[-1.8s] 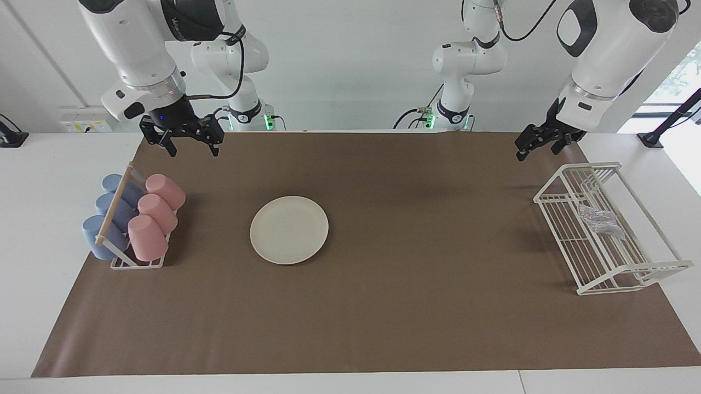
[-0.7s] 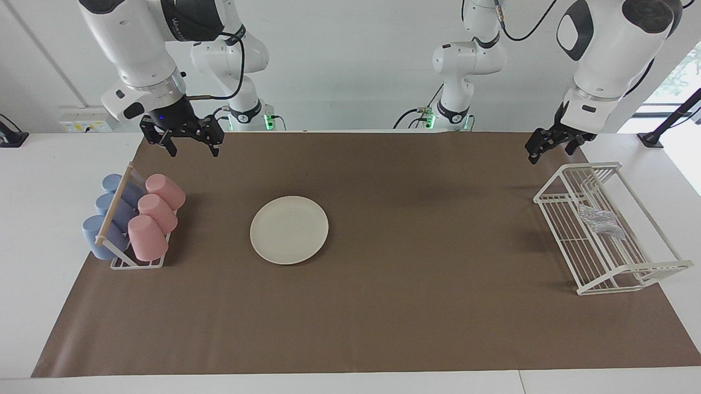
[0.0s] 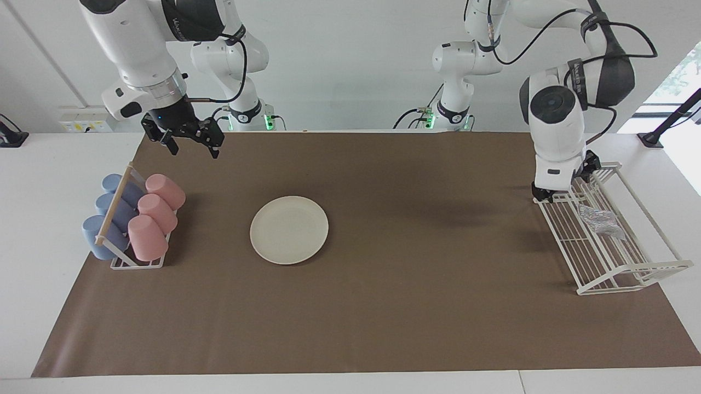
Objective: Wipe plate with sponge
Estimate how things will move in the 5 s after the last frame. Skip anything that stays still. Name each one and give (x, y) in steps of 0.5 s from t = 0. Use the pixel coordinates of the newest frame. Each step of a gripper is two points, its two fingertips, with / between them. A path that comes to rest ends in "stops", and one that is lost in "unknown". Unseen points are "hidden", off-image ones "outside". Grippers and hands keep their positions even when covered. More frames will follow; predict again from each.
silver mesh sponge: (601, 221) (601, 221) (602, 221) (605, 223) (608, 223) (580, 204) (522, 172) (484, 158) (435, 148) (385, 145) (378, 143)
robot's left gripper: (551, 198)/(585, 180) (567, 222)/(599, 203) (571, 225)/(602, 208) (585, 222)/(597, 216) (595, 220)/(597, 219) (567, 189)/(569, 188) (525, 163)/(526, 163) (472, 140)/(472, 141) (432, 136)/(432, 138) (386, 134)/(386, 135) (384, 132)/(385, 133)
robot's right gripper: (177, 153)/(215, 156) (187, 149)/(222, 158) (198, 145)/(229, 160) (207, 143)/(237, 159) (217, 142)/(244, 157) (230, 139)/(254, 155) (249, 138)/(263, 156) (278, 139)/(288, 158) (315, 126)/(333, 144) (345, 119)/(362, 136) (348, 118)/(358, 140)

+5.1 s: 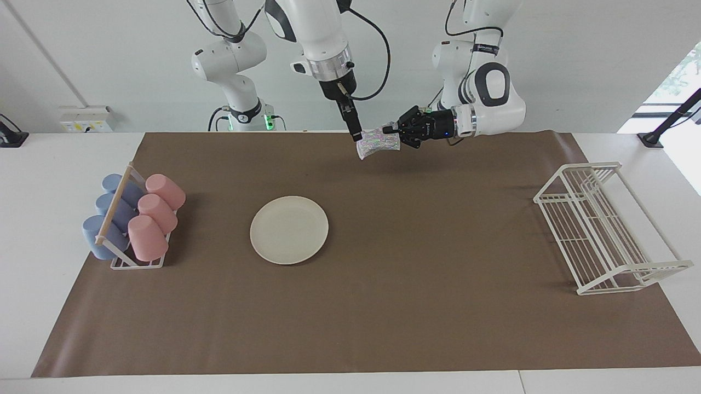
silver mesh sponge: (378, 142) (377, 140) (377, 139) (376, 139) (351, 145) (319, 154) (290, 161) (286, 195) (292, 223) (294, 228) (280, 233)
robot's left gripper: (384, 131)/(384, 133) (384, 129)/(384, 130) (383, 127)/(383, 128) (383, 126)/(383, 128) (385, 119)/(385, 135) (390, 116)/(390, 142) (392, 129)/(395, 151) (399, 143)/(410, 161) (415, 153)/(432, 168) (430, 158)/(450, 170) (436, 160)/(457, 171)
robot's right gripper: (349, 118)/(358, 140) (358, 124)/(366, 147) (368, 128)/(376, 149) (373, 139)/(375, 144) (373, 141)/(374, 143) (343, 146)/(344, 148) (284, 171)/(287, 172) (284, 214)/(287, 215) (289, 232)/(291, 234) (289, 233)/(291, 235) (276, 238)/(278, 239)

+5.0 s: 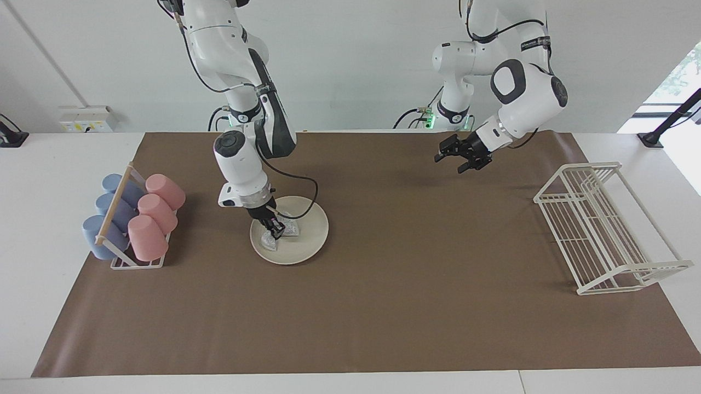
silver mesh sponge: (279, 233) (288, 232) (294, 230) (279, 234) (299, 226) (309, 223) (330, 191) (357, 162) (369, 161) stops
robot's left gripper: (436, 161)/(457, 171) (441, 162)/(461, 171) (443, 163)/(464, 172) (445, 163)/(466, 172) (445, 163)/(466, 172) (445, 163)/(466, 172) (436, 162)/(453, 171) (417, 137)/(423, 153) (383, 131)/(386, 150) (374, 137)/(378, 153) (377, 149)/(378, 151)
robot's right gripper: (276, 238)/(278, 239) (301, 229)/(302, 231) (290, 233)/(292, 235) (273, 239)/(275, 240) (304, 228)/(306, 230) (304, 228)/(306, 230) (329, 195)/(330, 198) (356, 165)/(358, 167) (365, 164)/(366, 167) stops

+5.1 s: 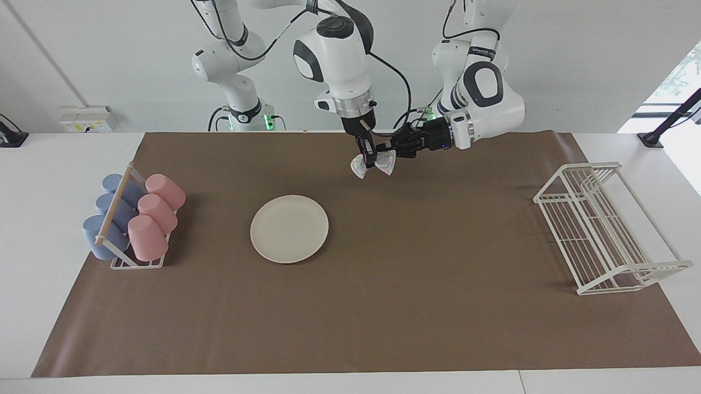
silver mesh sponge: (373, 163) (375, 164) (382, 168) (410, 174) (460, 175) (516, 172) (565, 175) (592, 187) (604, 208) (603, 217) (601, 221)
robot's left gripper: (377, 149)/(378, 151) (379, 151)/(379, 152) (388, 157)/(389, 158) (414, 165)/(415, 165) (449, 162)/(451, 162) (503, 159)/(506, 158) (560, 167)/(563, 165) (592, 193)/(594, 192) (593, 207)/(595, 206) (590, 210)/(593, 209) (582, 218)/(601, 207)
robot's right gripper: (370, 166)/(371, 168) (367, 161)/(372, 172) (293, 172)/(320, 185) (206, 166)/(241, 167) (177, 157)/(214, 156) (158, 152)/(199, 151) (154, 148)/(194, 147) (149, 147)/(189, 147) stops

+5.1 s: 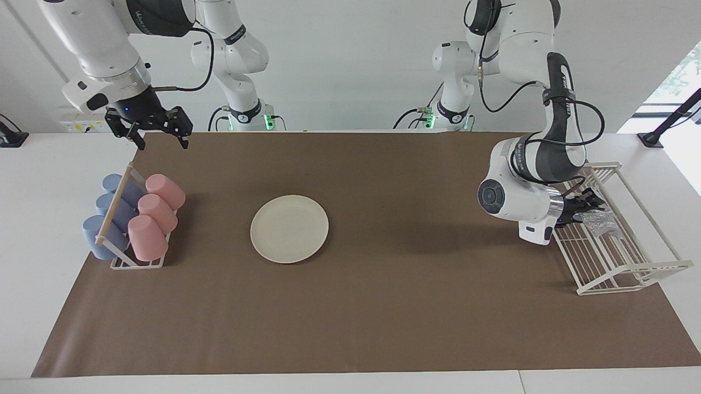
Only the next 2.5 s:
robot's left gripper: (581, 219)/(602, 206) (575, 222)/(605, 203) (579, 211)/(615, 192) (571, 172)/(604, 154) (539, 141)/(569, 133) (532, 150)/(563, 144)

